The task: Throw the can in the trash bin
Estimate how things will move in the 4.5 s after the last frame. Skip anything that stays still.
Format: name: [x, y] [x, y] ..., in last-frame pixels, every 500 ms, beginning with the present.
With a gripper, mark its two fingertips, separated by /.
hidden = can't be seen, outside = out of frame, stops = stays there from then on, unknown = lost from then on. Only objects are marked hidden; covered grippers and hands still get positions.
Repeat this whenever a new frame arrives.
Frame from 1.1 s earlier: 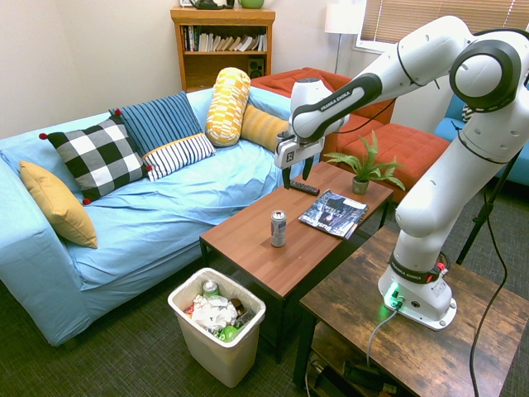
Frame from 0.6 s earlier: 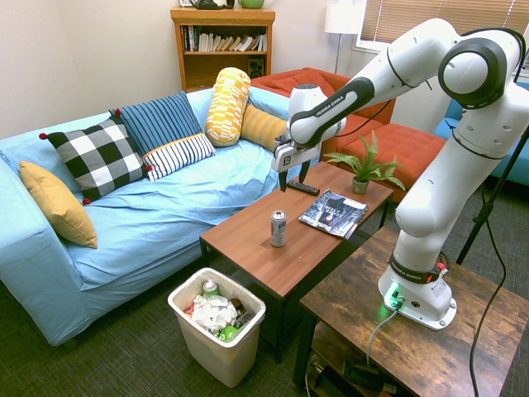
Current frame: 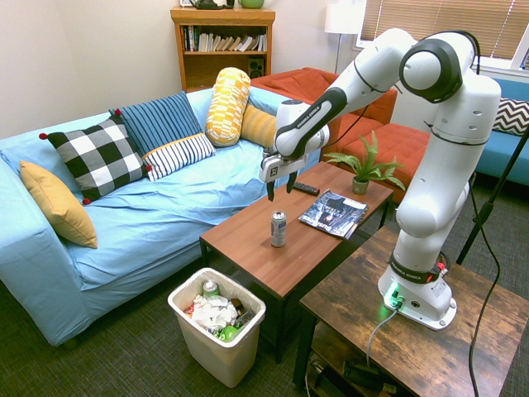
silver drink can: [279, 229] [279, 229] [279, 229] [279, 229] [279, 229] [277, 227] [258, 219] [242, 231] [229, 251] [216, 272]
robot gripper: [271, 200]/[288, 192] [264, 211]/[281, 203] [264, 216]/[283, 208] [268, 224]/[286, 216] [270, 225]/[287, 218] [271, 222]/[283, 216] [253, 214]/[265, 206] [236, 227]/[249, 217] [223, 249]/[235, 237] [209, 270]/[221, 257]

